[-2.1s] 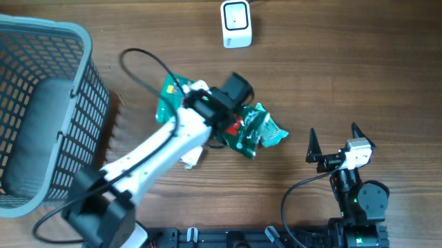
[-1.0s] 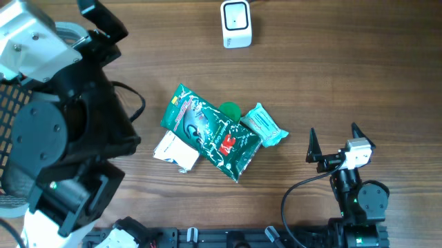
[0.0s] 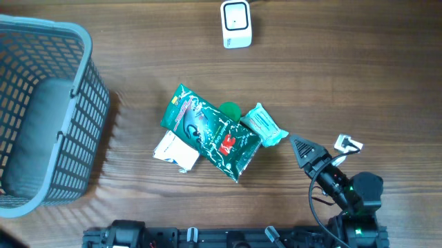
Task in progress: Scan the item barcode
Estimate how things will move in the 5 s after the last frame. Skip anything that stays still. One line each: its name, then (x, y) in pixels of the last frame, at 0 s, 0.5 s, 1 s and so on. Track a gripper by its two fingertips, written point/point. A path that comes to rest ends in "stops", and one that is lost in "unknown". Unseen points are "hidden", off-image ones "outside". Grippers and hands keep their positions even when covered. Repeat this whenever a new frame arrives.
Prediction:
green 3M gloves bag: (211, 132) (211, 132) (211, 132) (211, 132) (209, 130) (200, 127) (190, 131) (184, 137) (190, 144) (189, 142) (191, 135)
white pouch with blue print: (177, 151) (177, 151) (177, 151) (177, 151) (177, 153) hidden hidden (179, 164) (178, 169) (176, 168) (172, 167)
robot's left gripper: outside outside/(1, 219) outside outside outside outside outside outside outside outside outside
robot's right gripper: (291, 137)/(297, 144) (292, 106)/(321, 114) (218, 143)/(249, 124) (201, 176)/(219, 150) (217, 167)/(226, 144) (224, 145)/(224, 144) (189, 155)/(190, 155) (207, 149)/(208, 149) (202, 156)/(223, 142) (204, 171)/(219, 143) (211, 144)/(211, 143)

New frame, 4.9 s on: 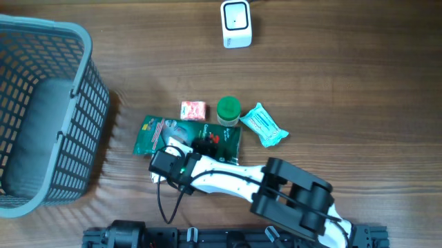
green 3M gloves bag: (188, 140) (205, 115) (222, 91) (266, 44) (266, 21) (265, 23) (269, 26) (369, 77) (431, 107) stops
robot's left gripper: outside outside outside outside outside outside outside outside outside (51, 175)/(86, 157) (52, 175)/(87, 157)
robot's right gripper: (207, 149)/(209, 140) (202, 141)/(202, 141) (228, 121)/(228, 121) (280, 61)/(280, 61) (279, 27)/(279, 27) (283, 26)/(283, 26) (284, 32)/(284, 31) (406, 76)/(406, 76) (385, 80)/(417, 95) (235, 95)/(256, 71) (217, 106)/(236, 83)

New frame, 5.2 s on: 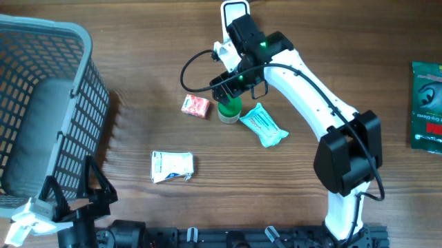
small jar with green lid: (229, 108) (229, 108) (234, 113) (224, 113) (224, 113) (226, 84) (286, 77) (346, 70) (406, 63) (411, 96) (412, 97)
robot's right gripper: (215, 98)/(240, 81) (219, 118)/(237, 97) (225, 112)/(246, 107) (208, 95)/(240, 101) (213, 113)/(240, 120) (215, 81)/(235, 87) outside/(257, 6) (230, 5)/(249, 9) (402, 59)/(421, 74) (401, 41)/(429, 66) (242, 125)/(272, 112)

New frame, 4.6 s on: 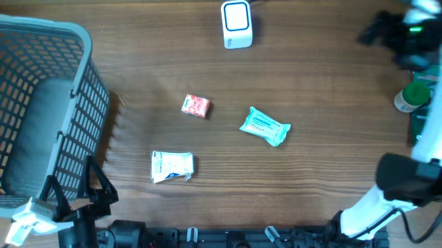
teal wipes packet: (265, 127) (265, 127) (263, 122) (267, 121) (236, 132) (216, 141) (218, 136) (229, 95) hidden hidden hidden
robot's left gripper: (53, 175)/(88, 157) (53, 175)/(88, 157) (53, 175)/(88, 157) (53, 175)/(88, 157) (53, 175)/(88, 157) (53, 175)/(88, 157) (53, 175)/(88, 157) (53, 175)/(88, 157) (53, 175)/(88, 157) (71, 193)/(107, 173) (71, 194)/(107, 173)
robot's right gripper: (352, 40)/(386, 56) (248, 138)/(277, 123) (264, 138)/(267, 135) (259, 125)/(272, 116) (237, 136)/(238, 135) (218, 137)/(219, 137) (216, 126)/(216, 127) (220, 100)/(221, 100) (246, 16)/(247, 16) (231, 5)/(233, 5) (370, 32)/(371, 33)

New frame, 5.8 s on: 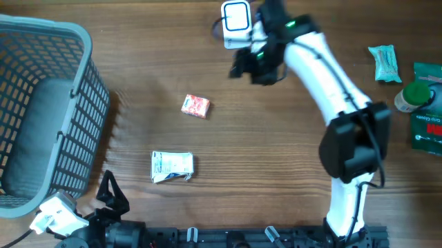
small jar with green lid: (412, 97) (412, 97) (412, 97) (412, 97) (412, 97) (412, 97) (412, 97) hidden (416, 102) hidden (435, 109)
small red and white pack: (195, 106) (196, 107) (206, 122) (219, 147) (221, 127) (225, 74) (229, 22) (287, 33) (368, 76) (396, 105) (397, 107)
robot's right gripper: (229, 76)/(249, 81) (195, 100)/(215, 107) (208, 114)/(209, 114) (227, 148)/(228, 149) (232, 152)/(233, 153) (262, 139)/(263, 139) (245, 17)/(246, 17) (243, 14)/(244, 14) (390, 76)/(392, 76) (355, 39)/(385, 59) (193, 146)/(205, 117)

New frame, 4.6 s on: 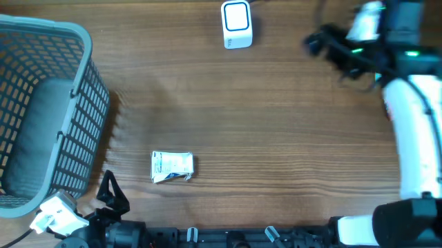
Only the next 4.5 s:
white pouch with blue print: (172, 167) (172, 167) (172, 167) (173, 165) (204, 139) (224, 122) (224, 122) (216, 123) (216, 127) (214, 126)
robot's right gripper: (301, 44)/(328, 59) (186, 153)/(191, 121) (185, 183)/(183, 151) (185, 182)/(183, 153) (219, 136)/(227, 126) (215, 142)/(246, 142) (247, 113)/(247, 113) (213, 139)/(213, 139) (199, 120)/(226, 132) (201, 123)/(229, 134)

